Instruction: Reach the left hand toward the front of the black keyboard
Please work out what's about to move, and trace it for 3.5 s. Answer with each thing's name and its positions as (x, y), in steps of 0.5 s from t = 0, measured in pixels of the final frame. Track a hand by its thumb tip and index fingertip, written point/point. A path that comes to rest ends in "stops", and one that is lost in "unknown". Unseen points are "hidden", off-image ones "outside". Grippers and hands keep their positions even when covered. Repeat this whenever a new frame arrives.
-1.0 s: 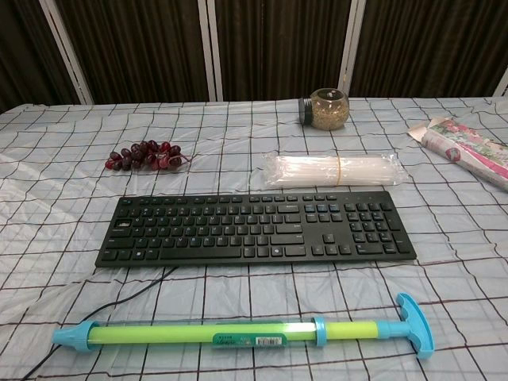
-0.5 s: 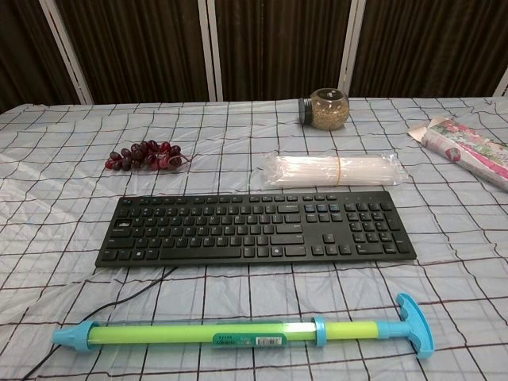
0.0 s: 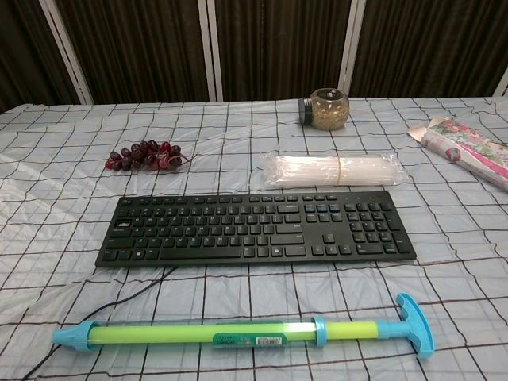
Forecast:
left robot hand: outside outside (0, 248)/(61, 200) (53, 275)/(112, 235) (86, 275)/(136, 234) (90, 274)/(139, 235) (88, 281)/(139, 241) (90, 279)/(141, 240)

